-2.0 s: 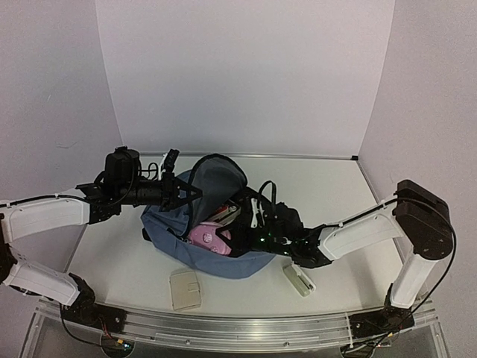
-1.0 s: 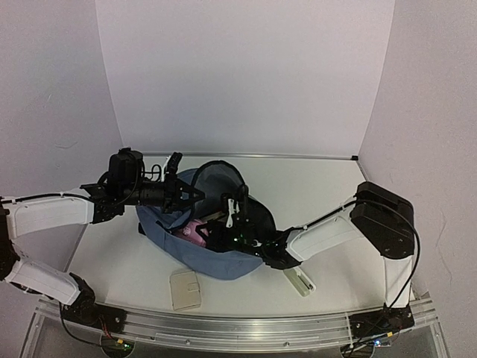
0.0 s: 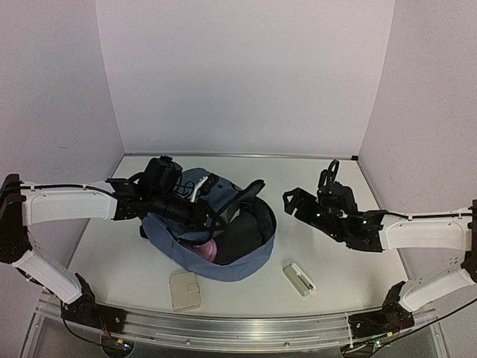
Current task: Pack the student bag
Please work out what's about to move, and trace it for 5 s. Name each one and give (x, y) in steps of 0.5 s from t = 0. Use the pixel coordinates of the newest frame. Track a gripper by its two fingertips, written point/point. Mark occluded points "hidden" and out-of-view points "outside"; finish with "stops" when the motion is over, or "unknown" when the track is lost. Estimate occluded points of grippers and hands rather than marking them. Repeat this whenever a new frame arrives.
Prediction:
blue backpack: (209, 225) (210, 225) (209, 225) (209, 223) (221, 213) stops
robot's left gripper: (225, 227)/(226, 227) (228, 251)/(242, 256) (203, 211)/(224, 205) (190, 204)/(212, 197) (174, 214)/(197, 206) (146, 229)/(163, 213) (155, 226)/(164, 214) (152, 231)/(162, 221) (159, 230)/(163, 225) (162, 226)/(162, 226) (159, 222)/(159, 222)
robot's right gripper: (283, 196)/(305, 208) (280, 210)/(300, 224) (269, 229)/(280, 237) (268, 230)/(268, 230) (282, 195)/(285, 196) (291, 165)/(305, 168) (218, 207)/(230, 204) (198, 225)/(210, 220) (199, 231)/(210, 226) (205, 231)/(205, 231) (212, 230)/(212, 230)

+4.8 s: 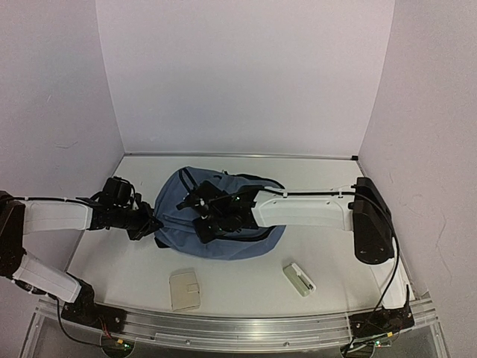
blue backpack: (220, 213) (218, 213) (211, 212) (199, 210) (198, 210) (198, 210) (199, 209) (199, 209) (200, 209) stops
robot's left gripper: (161, 225)/(161, 225) (158, 222)/(158, 222) (150, 215)/(150, 214) (137, 211)/(137, 210) (125, 204)/(136, 192) (171, 197)/(183, 196) (215, 216)/(226, 223) (231, 224)/(239, 231) (237, 227)/(238, 228) (240, 230)/(241, 230) (242, 231)/(242, 232)
robot's right gripper: (206, 229)/(206, 229) (221, 231)/(221, 231) (236, 231)/(236, 231) (248, 223)/(248, 223) (244, 214)/(244, 214) (245, 216)/(245, 216) (250, 216)/(250, 216) (249, 215)/(249, 215) (249, 213)/(249, 213) (256, 210)/(256, 210) (262, 205)/(262, 205)

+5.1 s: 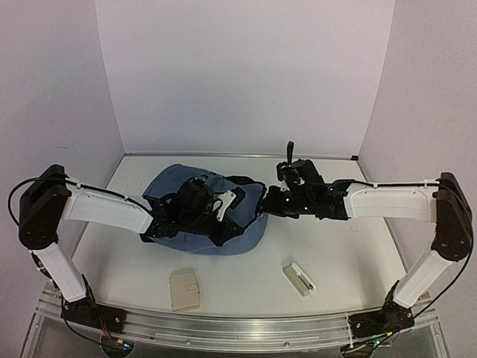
blue backpack: (203, 211) (203, 214) (202, 219) (200, 222) (199, 222) (199, 222) (199, 223) (200, 226) stops
robot's left gripper: (242, 232)/(242, 233) (235, 242)/(235, 243) (223, 255)/(223, 255) (210, 260)/(216, 264) (247, 222)/(268, 232) (259, 223)/(265, 225) (261, 229)/(261, 229) (261, 238)/(261, 239) (260, 243)/(260, 243) (258, 246)/(259, 246) (258, 247)/(258, 248)
robot's right gripper: (264, 203)/(264, 203) (269, 197)/(269, 197) (271, 192)/(271, 192) (265, 193)/(265, 193) (267, 196)/(267, 196) (267, 196)/(267, 196) (267, 197)/(267, 197) (265, 200)/(265, 200) (257, 195)/(257, 195) (249, 189)/(249, 189) (241, 185)/(241, 185)

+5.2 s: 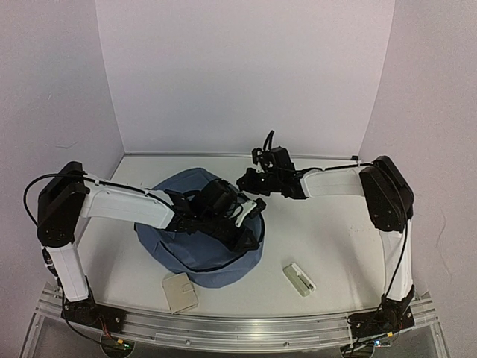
blue backpack: (200, 228) (200, 228) (200, 228) (200, 228) (200, 228) (200, 228) (201, 228) (214, 226) (223, 225) stops
robot's left gripper: (257, 248)/(258, 248) (251, 241)/(257, 244) (202, 203)/(224, 205) (165, 203)/(189, 200) (179, 218)/(194, 217) (184, 218)/(194, 218) (190, 218)/(191, 218) (207, 212)/(207, 212) (232, 206)/(249, 204) (178, 191)/(198, 184) (155, 196)/(176, 188)
robot's right gripper: (239, 182)/(239, 182) (233, 174)/(238, 175) (247, 137)/(266, 146) (263, 193)/(280, 202) (248, 223)/(261, 230) (257, 220)/(272, 227) (258, 239)/(262, 240) (271, 207)/(271, 207) (275, 175)/(293, 182) (292, 199)/(309, 209) (287, 222)/(300, 231)

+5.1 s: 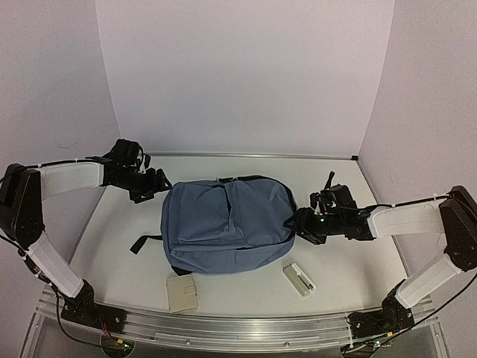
blue backpack: (225, 225) (226, 221) (234, 217) (246, 217) (251, 219) (251, 219) (251, 219) (250, 219) (248, 219) (245, 220) (244, 220)
robot's left gripper: (154, 196)/(172, 188) (170, 204)/(172, 203) (179, 214)/(179, 214) (218, 242)/(223, 240) (204, 229)/(225, 221) (191, 188)/(208, 178) (205, 194)/(220, 186) (213, 193)/(220, 190) (211, 196)/(213, 195) (199, 202)/(202, 201) (189, 184)/(205, 176)
robot's right gripper: (284, 224)/(296, 232) (284, 229)/(284, 229) (283, 197)/(284, 197) (272, 172)/(282, 175) (279, 162)/(297, 171) (285, 203)/(302, 212) (289, 206)/(304, 214) (289, 216)/(295, 219) (290, 213)/(290, 213) (285, 198)/(290, 200) (280, 174)/(291, 181)

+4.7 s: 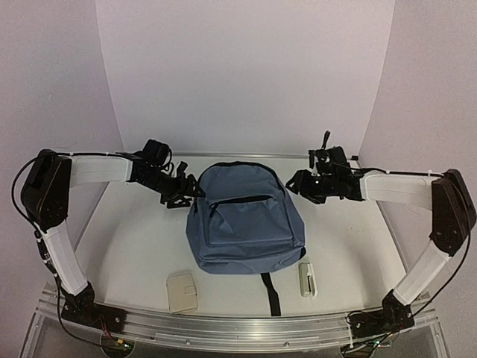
robot's left gripper: (190, 203)/(204, 194) (189, 183)/(204, 177) (189, 205)/(202, 199) (193, 209)/(202, 205) (196, 212)/(201, 210) (197, 214)/(203, 211) (198, 213)/(203, 209) (202, 215)/(206, 214) (204, 216)/(204, 216) (203, 216)/(203, 216) (200, 213)/(201, 213)
robot's right gripper: (286, 186)/(299, 192) (253, 187)/(262, 194) (213, 208)/(222, 215) (207, 214)/(214, 219) (207, 213)/(214, 217) (208, 213)/(214, 217) (211, 214)/(211, 214) (212, 209)/(212, 209) (216, 208)/(216, 208) (234, 208)/(234, 208) (262, 196)/(262, 196)

